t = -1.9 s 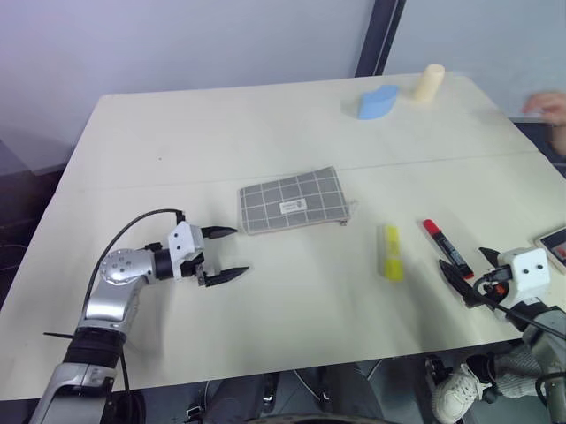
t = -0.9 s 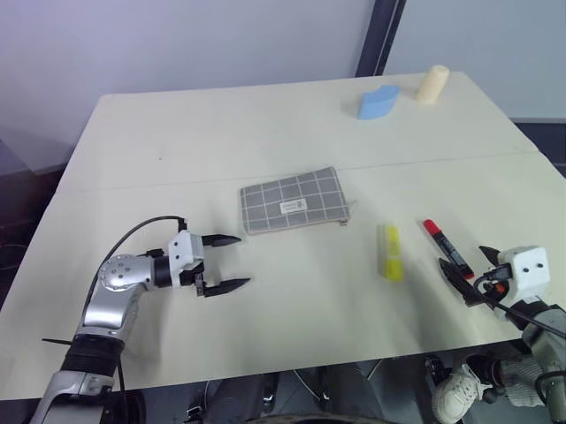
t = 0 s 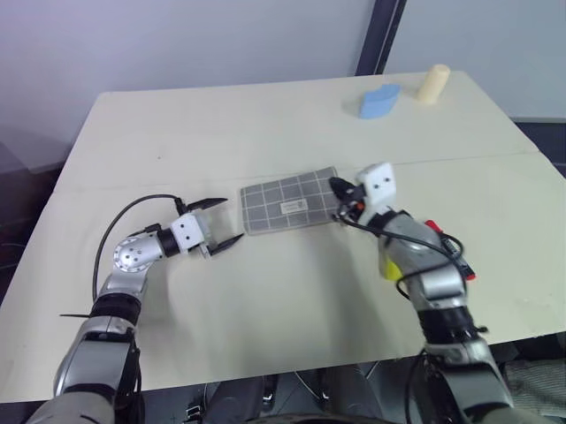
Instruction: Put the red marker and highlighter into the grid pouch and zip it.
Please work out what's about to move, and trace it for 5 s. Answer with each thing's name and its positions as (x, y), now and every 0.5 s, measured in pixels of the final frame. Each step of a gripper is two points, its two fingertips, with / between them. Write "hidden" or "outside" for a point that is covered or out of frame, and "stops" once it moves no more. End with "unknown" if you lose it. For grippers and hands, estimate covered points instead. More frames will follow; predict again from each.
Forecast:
gray grid pouch: (294, 201) (291, 202) (288, 196) (294, 187) (299, 178) (299, 177) (300, 179) (305, 182) (315, 190) (321, 195) (317, 190)
left gripper: (228, 199)/(244, 233) (250, 194)/(257, 231) (261, 203)/(259, 209) (260, 196)/(259, 203) (260, 189)/(259, 196) (260, 189)/(259, 196) (259, 190)/(258, 197) (263, 192)/(262, 199) (273, 198)/(271, 205) (281, 197)/(279, 205) (276, 194)/(275, 201)
right gripper: (331, 185)/(330, 178) (305, 201)/(309, 198) (309, 202)/(312, 199) (322, 207)/(339, 197) (335, 211)/(365, 194) (330, 208)/(360, 193) (325, 198)/(350, 189) (314, 194)/(323, 191) (282, 205)/(287, 202) (261, 214)/(265, 210) (286, 233)/(303, 211)

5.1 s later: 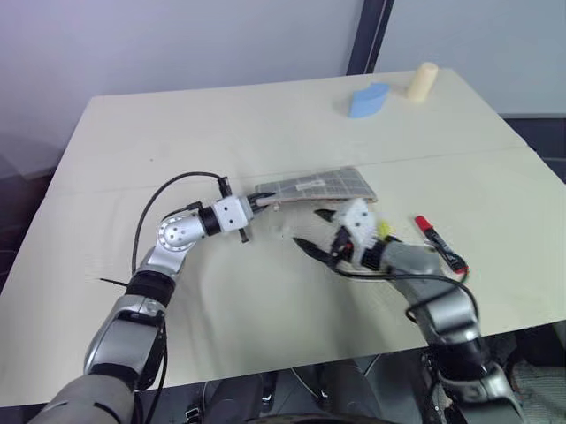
gray grid pouch: (316, 188) (312, 191) (309, 192) (312, 194) (315, 194) (319, 194) (320, 198) (321, 203) (322, 209) (319, 207) (324, 208)
yellow highlighter: (385, 249) (381, 245) (376, 240) (360, 233) (361, 230) (362, 227) hidden hidden hidden hidden hidden
red and black marker: (440, 245) (440, 245) (440, 245) (440, 245) (440, 245) (441, 246) (442, 246) (443, 247) (444, 247) hidden (429, 232)
left gripper: (275, 193)/(273, 201) (275, 196)/(273, 203) (276, 199)/(274, 205) (281, 201)/(279, 208) (283, 201)/(282, 207) (285, 200)/(284, 207) (286, 201)/(284, 208) (287, 203)/(285, 210) (287, 205)/(286, 212) (286, 204)/(284, 210) (290, 203)/(289, 210)
right gripper: (293, 238)/(314, 211) (327, 235)/(347, 216) (350, 241)/(367, 229) (358, 246)/(373, 239) (359, 243)/(374, 235) (361, 240)/(376, 231) (352, 245)/(370, 231) (340, 254)/(362, 230) (328, 262)/(354, 230) (391, 251)/(425, 232) (422, 255)/(441, 249)

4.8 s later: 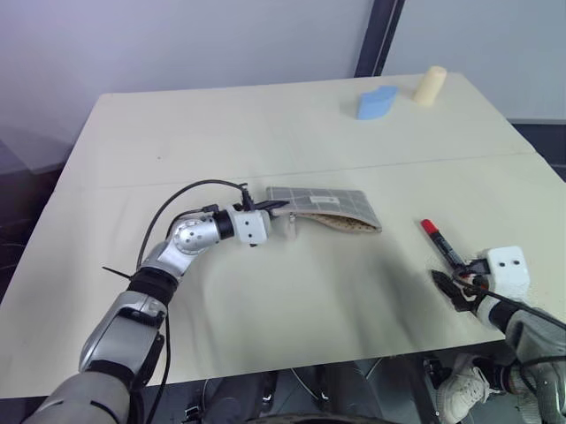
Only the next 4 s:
gray grid pouch: (324, 208) (325, 208) (327, 209) (332, 209) (338, 209) (340, 220) stops
red and black marker: (447, 249) (402, 207) (383, 229) (362, 228) (340, 213) hidden hidden hidden hidden
left gripper: (290, 202)/(288, 209) (291, 203)/(289, 210) (293, 203)/(292, 210) (297, 206)/(295, 213) (302, 212)/(300, 218) (308, 215)/(305, 221) (309, 212)/(306, 218) (301, 208)/(298, 214) (294, 206)/(291, 212)
right gripper: (431, 270)/(456, 264) (409, 232)/(418, 227) (398, 249)/(406, 240) (381, 246)/(393, 228) (358, 229)/(380, 198) (331, 247)/(356, 225) (295, 243)/(317, 231) (326, 245)/(339, 237) (384, 252)/(387, 249)

